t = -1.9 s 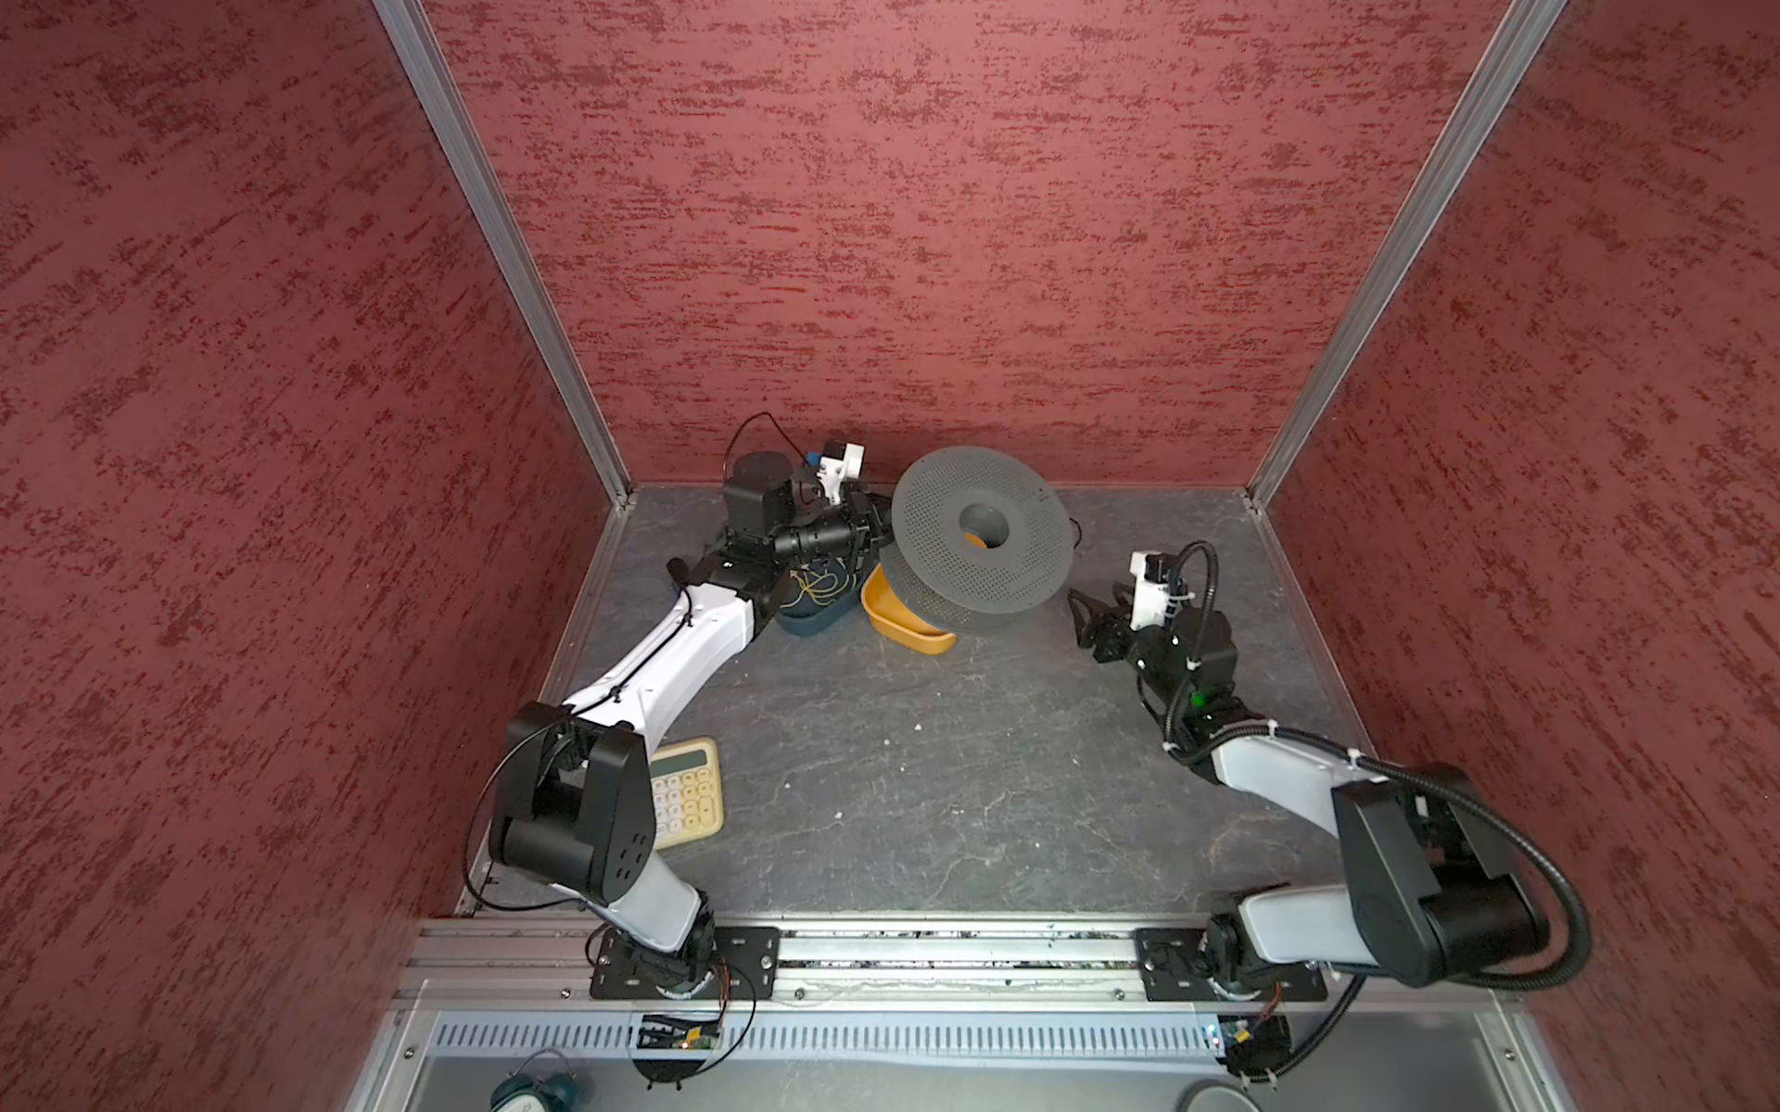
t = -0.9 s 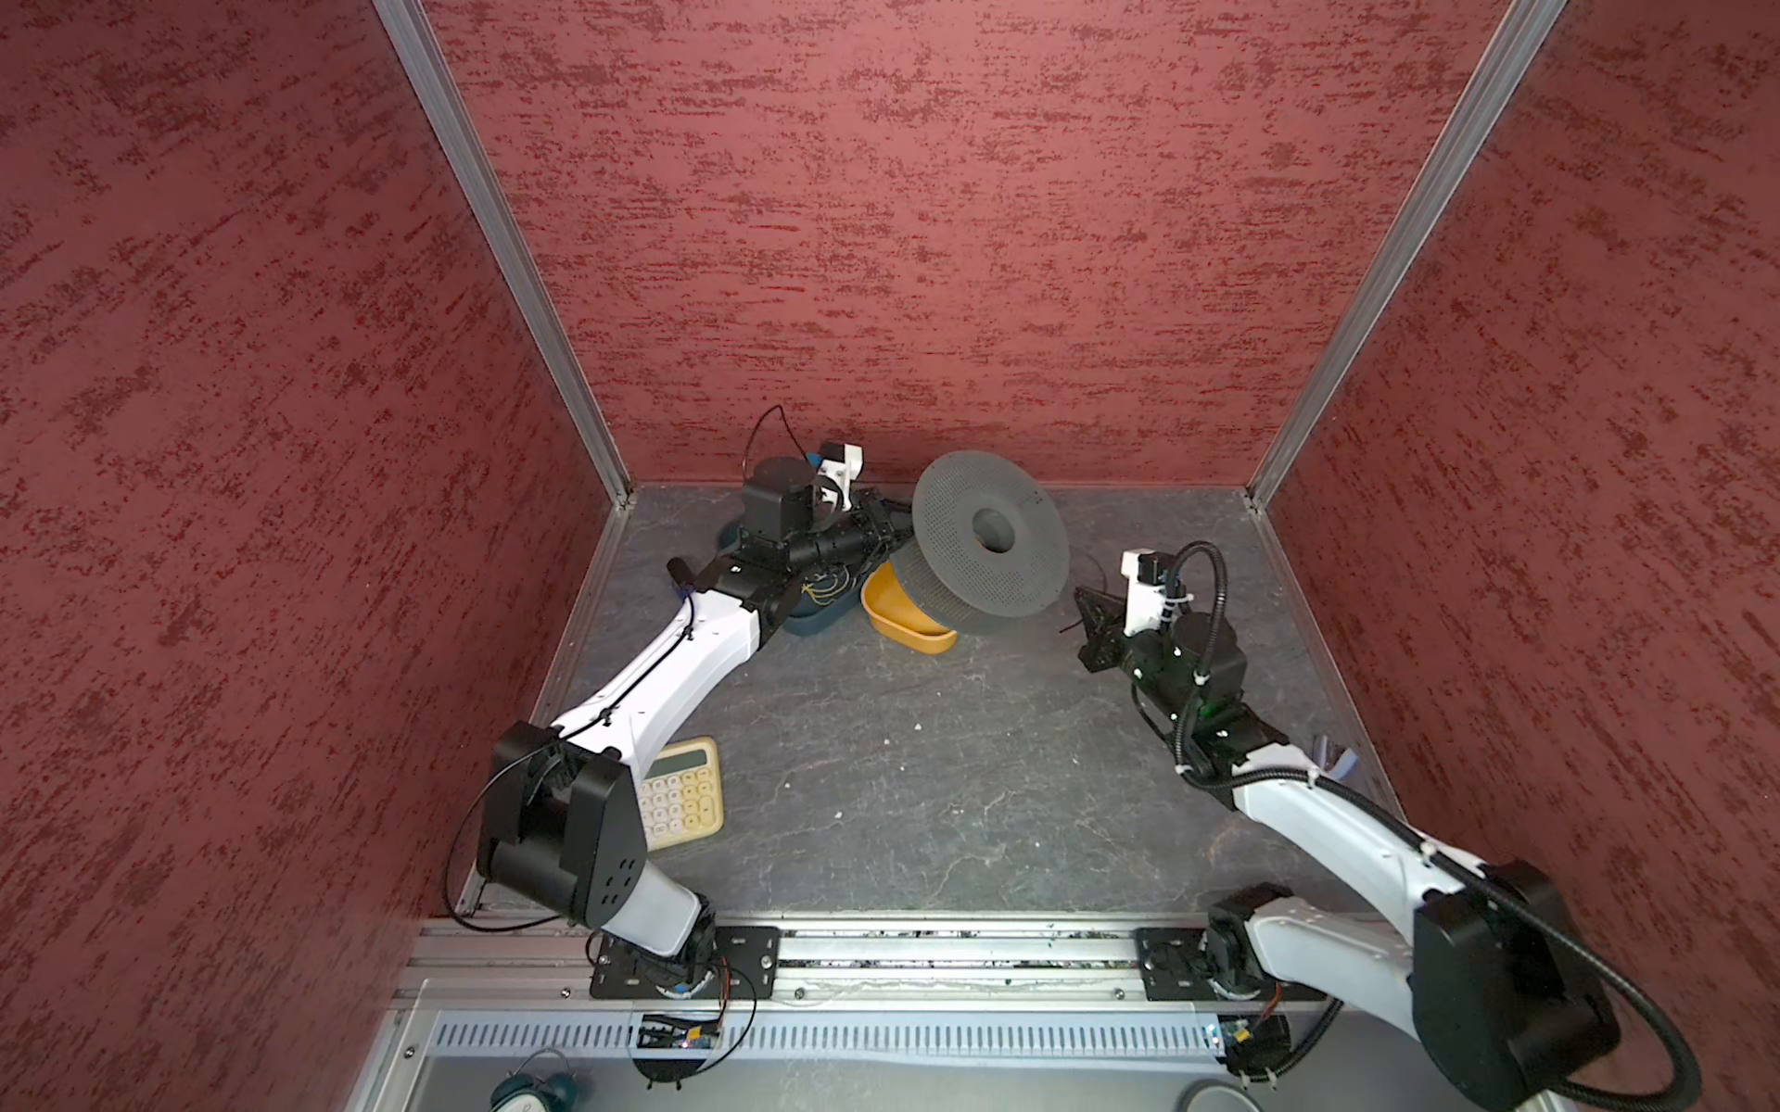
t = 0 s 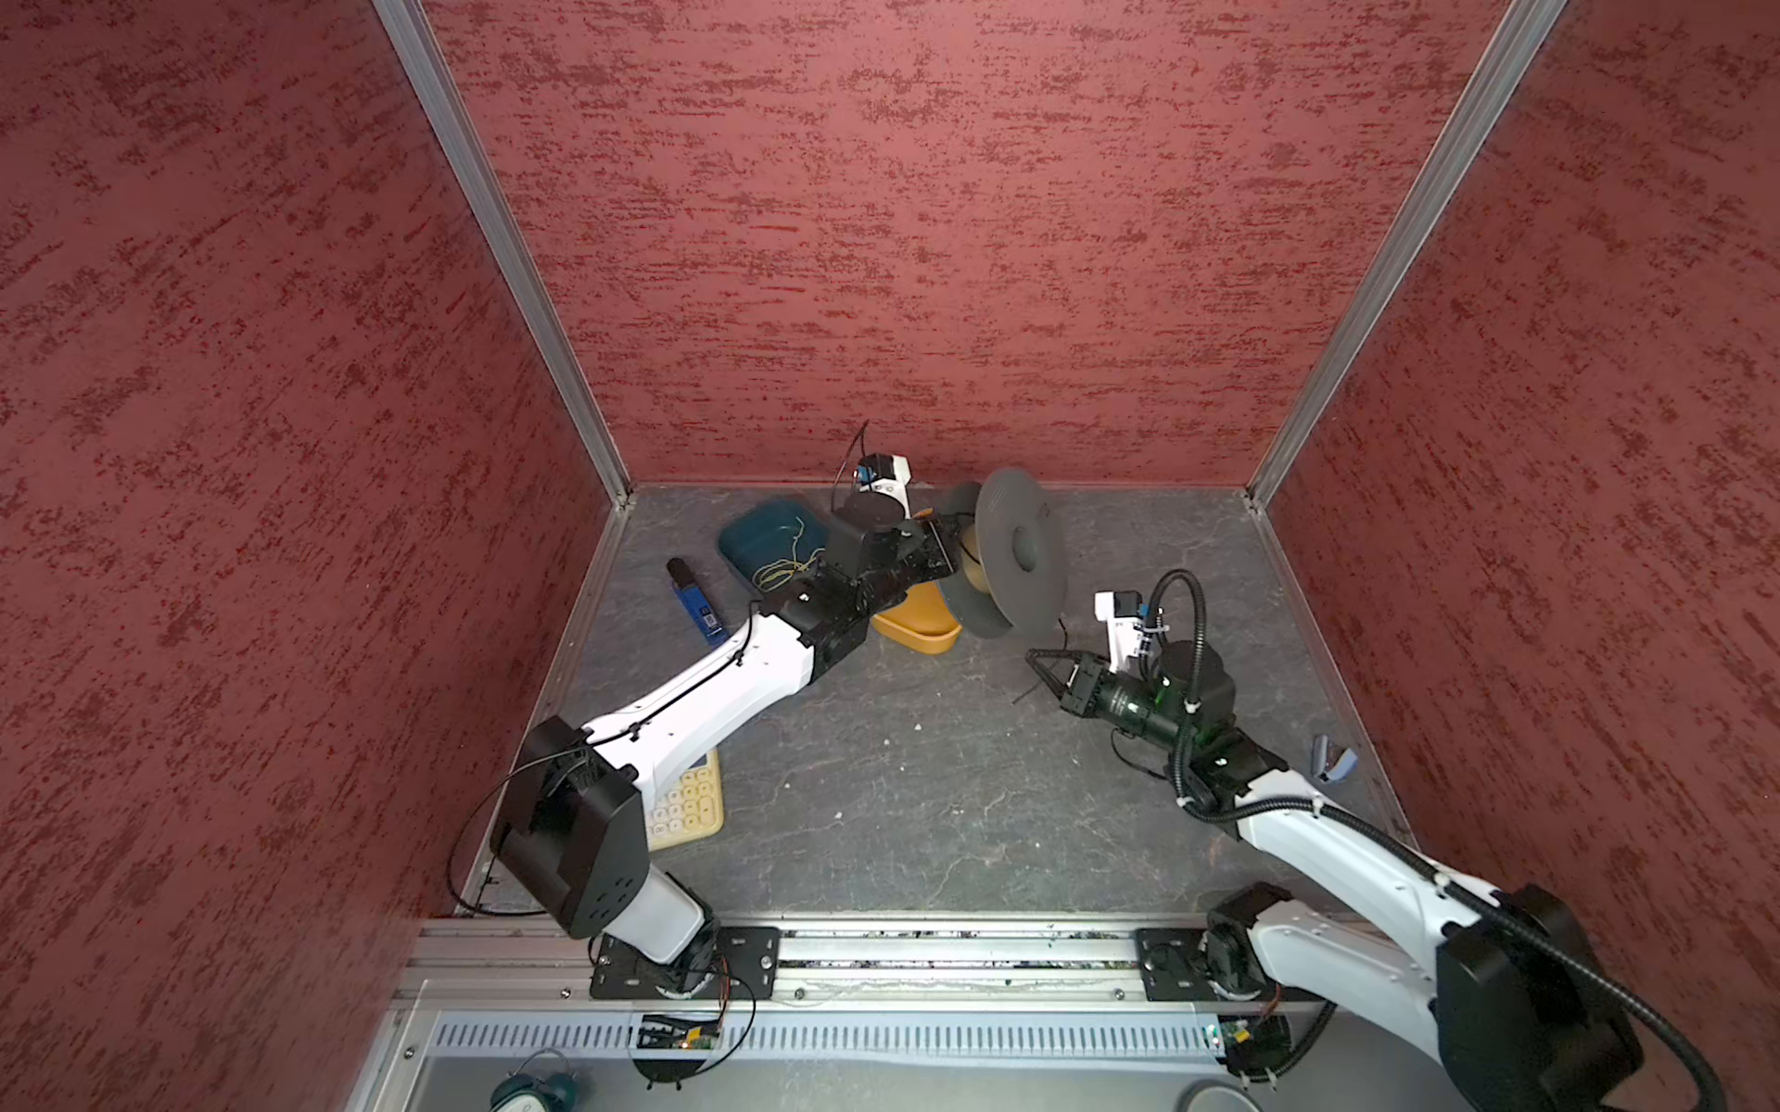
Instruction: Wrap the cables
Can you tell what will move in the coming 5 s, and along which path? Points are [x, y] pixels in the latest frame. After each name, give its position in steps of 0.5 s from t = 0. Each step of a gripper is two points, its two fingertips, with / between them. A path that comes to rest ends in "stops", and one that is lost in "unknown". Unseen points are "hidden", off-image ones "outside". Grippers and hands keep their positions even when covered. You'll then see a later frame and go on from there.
dark grey spool: [998, 553] [990, 549] [1021, 552] [1053, 547] [1047, 543] [1038, 538] [1032, 537] [1040, 542] [1053, 552] [1052, 551] [1061, 564]
thin black cable: [1054, 642] [1032, 641] [1037, 627] [1044, 628] [1043, 620] [1065, 620] [1089, 617] [1098, 623] [1101, 628] [1107, 624] [1121, 630]
robot's left gripper: [954, 523]/[957, 522] [948, 524]/[950, 523] [971, 535]/[973, 533] [999, 535]/[999, 534] [987, 530]/[988, 528] [986, 536]/[986, 534] [978, 534]/[978, 532] [983, 537]/[983, 535] [998, 546]/[998, 544] [999, 540]/[999, 538] [992, 564]/[996, 555]
robot's right gripper: [1025, 656]/[1026, 656] [992, 657]/[992, 656] [1011, 632]/[1011, 632] [1037, 603]/[1037, 603] [1020, 576]/[1021, 577] [1024, 593]/[1026, 597] [1045, 618]/[1048, 623] [1048, 634]/[1053, 640] [1055, 620]/[1059, 625] [1059, 610]/[1059, 611] [1073, 620]/[1073, 620]

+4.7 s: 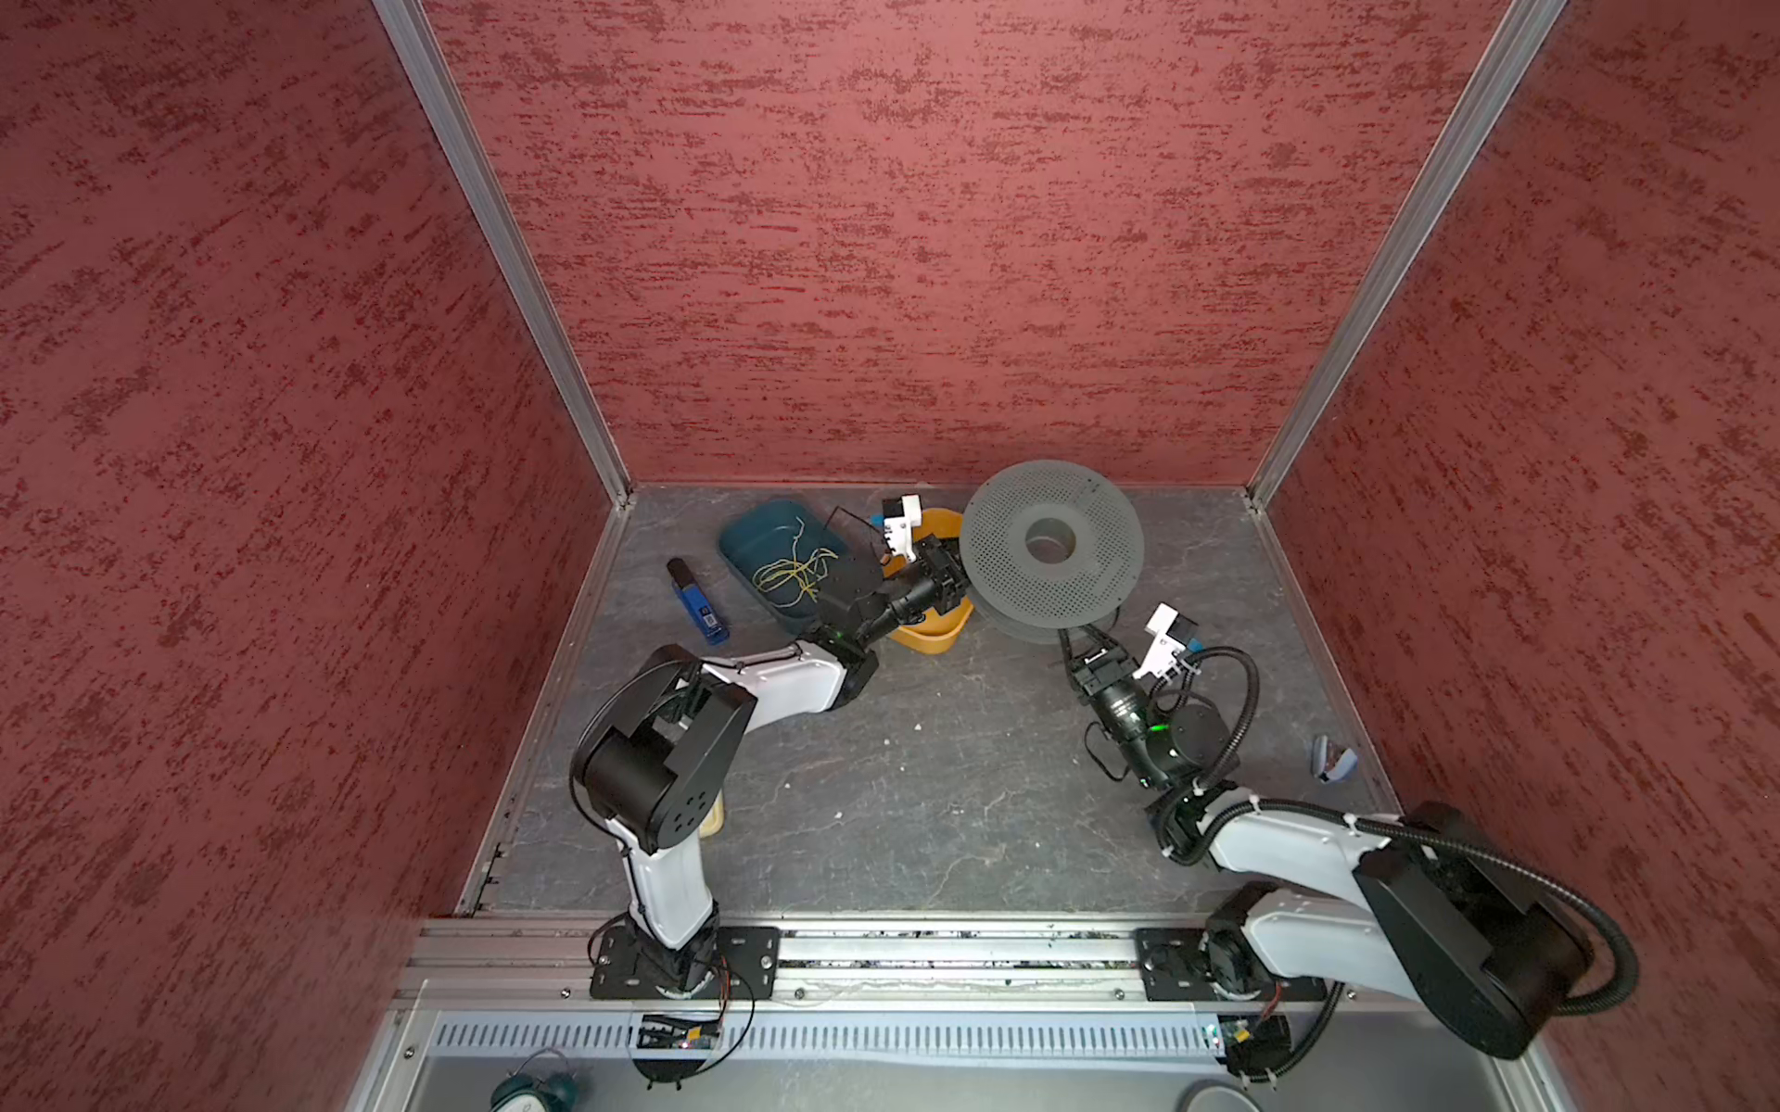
dark grey spool: [1051, 550] [1068, 572] [1085, 594] [1096, 611] [1086, 608] [1075, 605] [1073, 609] [1076, 613] [1073, 609] stops
thin black cable: [1110, 623] [1129, 636] [1147, 649] [1160, 658] [1146, 655] [1132, 652] stops
robot's left gripper: [998, 542]/[999, 540] [988, 570]/[992, 559] [992, 577]/[999, 564] [973, 578]/[987, 564] [938, 596]/[959, 580] [933, 597]/[957, 580] stops
robot's right gripper: [1063, 611]/[1063, 612] [1089, 625]/[1089, 626] [1115, 648]/[1115, 649] [1114, 665]/[1114, 666] [1094, 655]/[1094, 656] [1090, 644]/[1090, 649] [1093, 646]/[1093, 659] [1095, 657]/[1097, 675] [1093, 655]/[1100, 678] [1094, 660]/[1105, 685] [1107, 668]/[1133, 709]

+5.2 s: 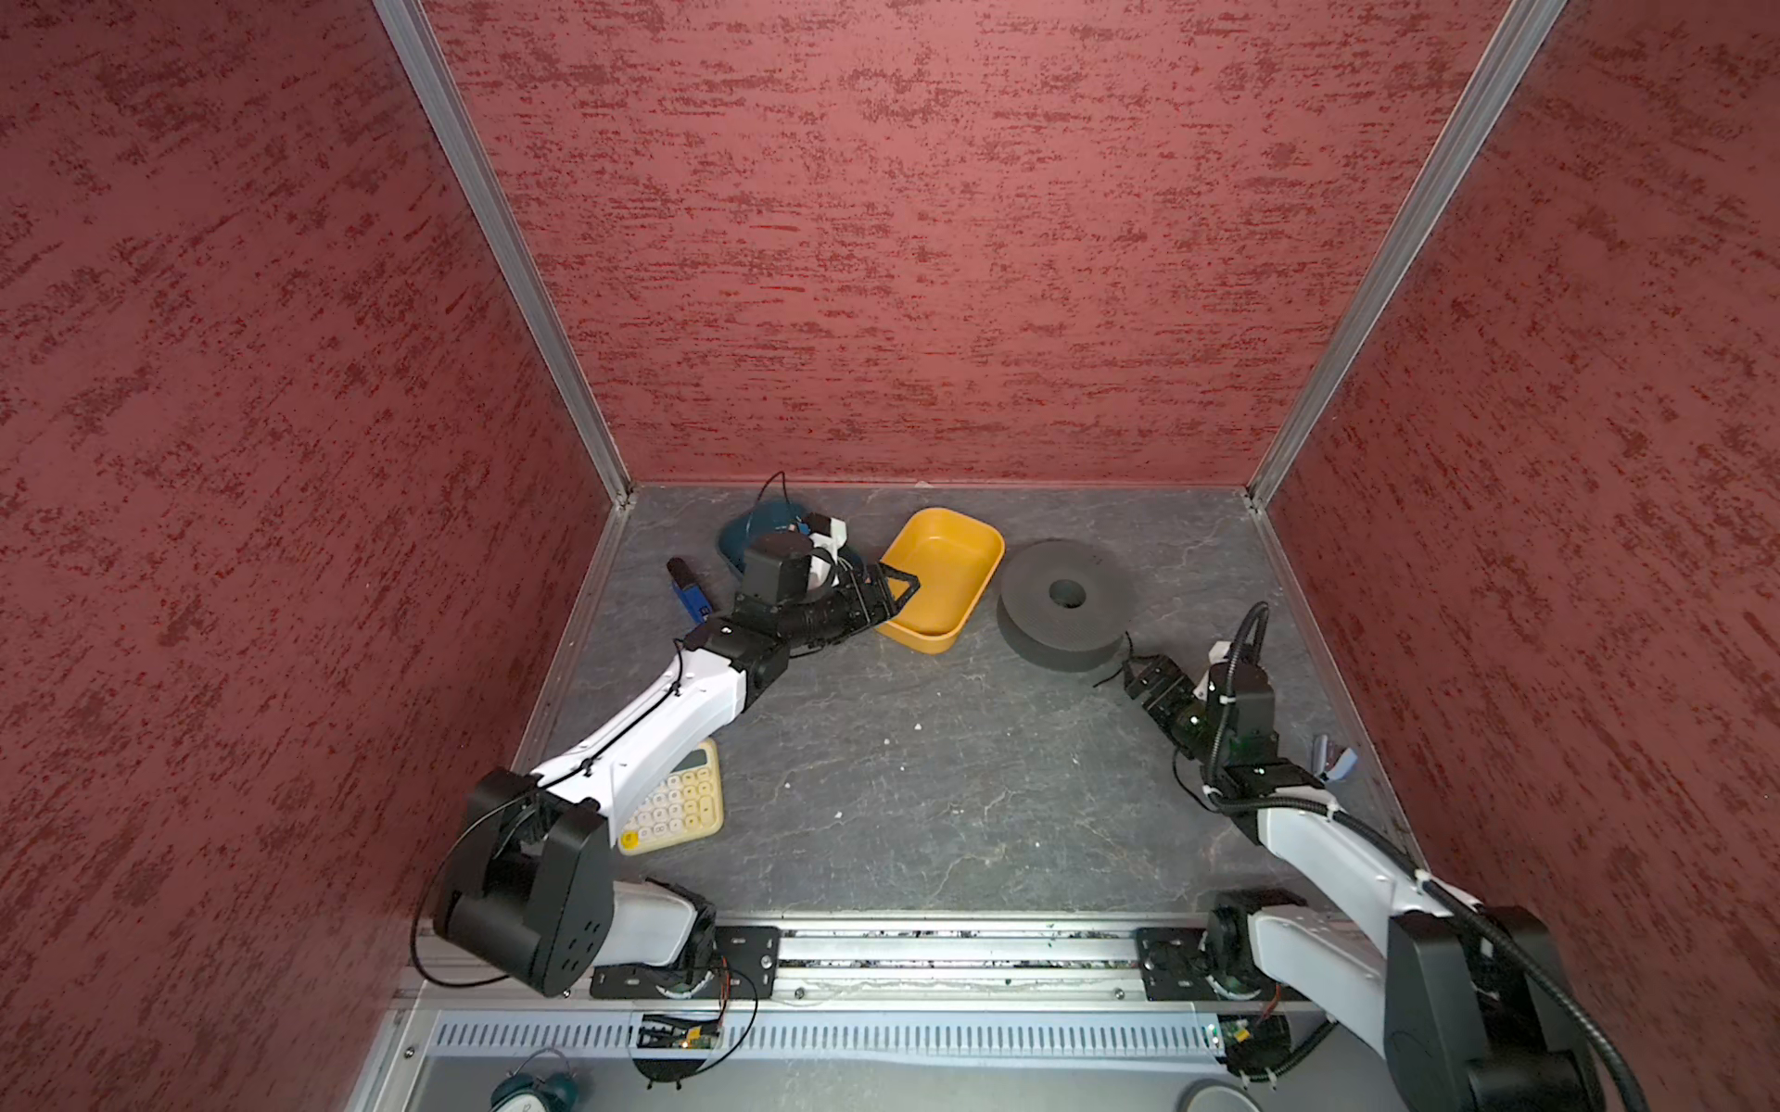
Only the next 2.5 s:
robot's left gripper: [880, 604]/[918, 584] [771, 611]/[836, 599] [717, 632]/[786, 634] [691, 634]/[758, 630] [680, 620]/[745, 610] [681, 622]/[747, 612]
robot's right gripper: [1127, 661]/[1164, 702] [1168, 623]/[1225, 657] [1167, 629]/[1235, 646] [1155, 637]/[1225, 643] [1170, 616]/[1238, 631] [1179, 614]/[1246, 631]

